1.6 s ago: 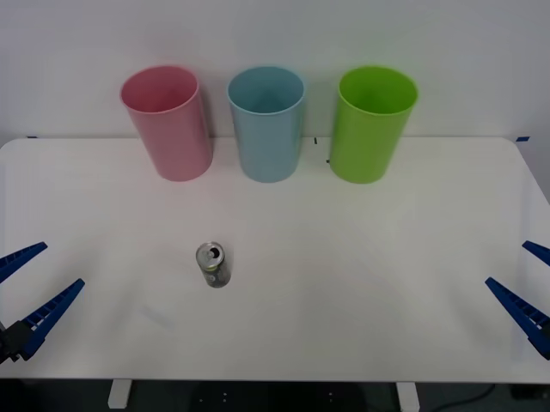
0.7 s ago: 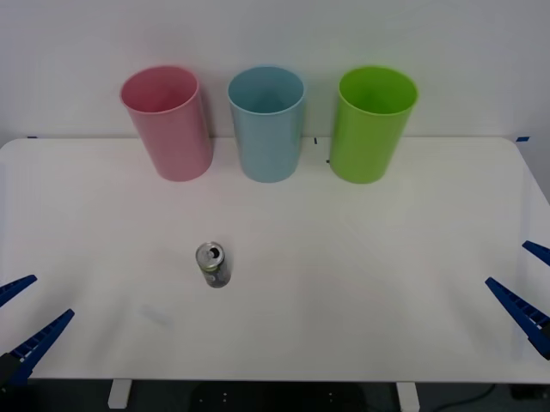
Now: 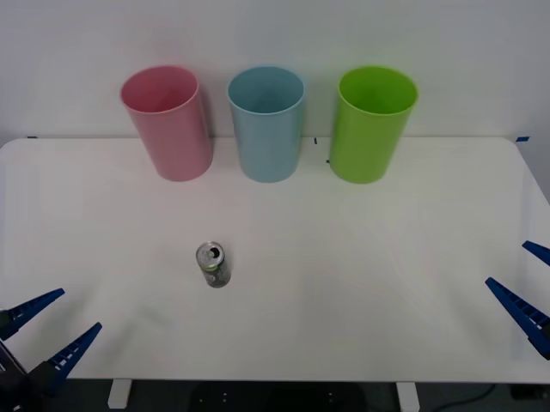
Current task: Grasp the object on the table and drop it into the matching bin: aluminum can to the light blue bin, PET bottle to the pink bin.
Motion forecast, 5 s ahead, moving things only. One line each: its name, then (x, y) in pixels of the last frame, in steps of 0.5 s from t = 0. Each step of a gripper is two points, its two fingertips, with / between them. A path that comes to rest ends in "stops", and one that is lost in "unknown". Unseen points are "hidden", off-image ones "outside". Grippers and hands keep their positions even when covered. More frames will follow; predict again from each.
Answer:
aluminum can: (213, 264) (213, 264) (213, 264) (213, 264) (213, 264) (213, 264) (213, 264) (214, 265) (215, 265) (206, 253) (194, 224)
robot's left gripper: (95, 326)/(61, 294) (136, 317)/(103, 284) (173, 303)/(139, 271) (196, 288)/(164, 256) (215, 283)/(185, 249) (234, 279)/(204, 245) (240, 279)/(210, 245) (239, 272)/(219, 251) (230, 263)/(227, 260) (219, 249)/(216, 247) (211, 221)/(209, 219)

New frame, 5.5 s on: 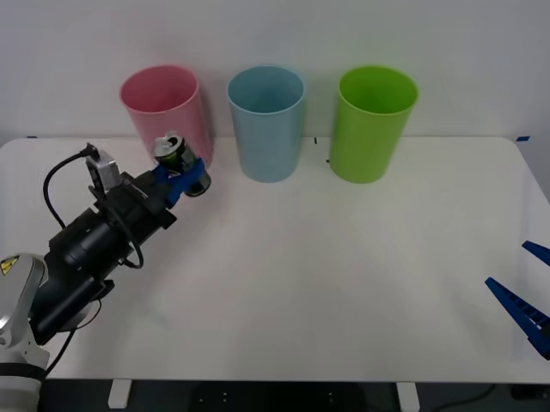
aluminum can: (181, 165) (178, 100) (191, 49) (221, 24) (243, 12) hidden hidden hidden hidden hidden hidden
robot's left gripper: (198, 157)/(195, 155) (191, 86)/(187, 86) (201, 38)/(198, 38) (233, 16)/(229, 16) (255, 4)/(251, 4) (268, 8)/(264, 7) (282, 9)/(251, 6) (289, 9)/(241, 6) (282, 17)/(235, 13) (248, 41)/(206, 36) (200, 88)/(163, 77)

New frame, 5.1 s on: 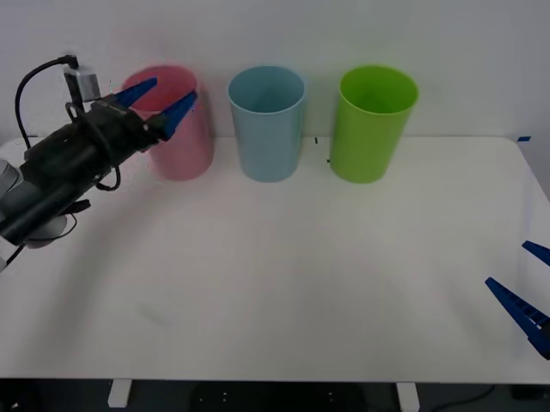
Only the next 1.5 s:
robot's left gripper: (191, 96)/(155, 84) (121, 151)/(86, 132) (63, 211)/(27, 180) (39, 252)/(1, 216)

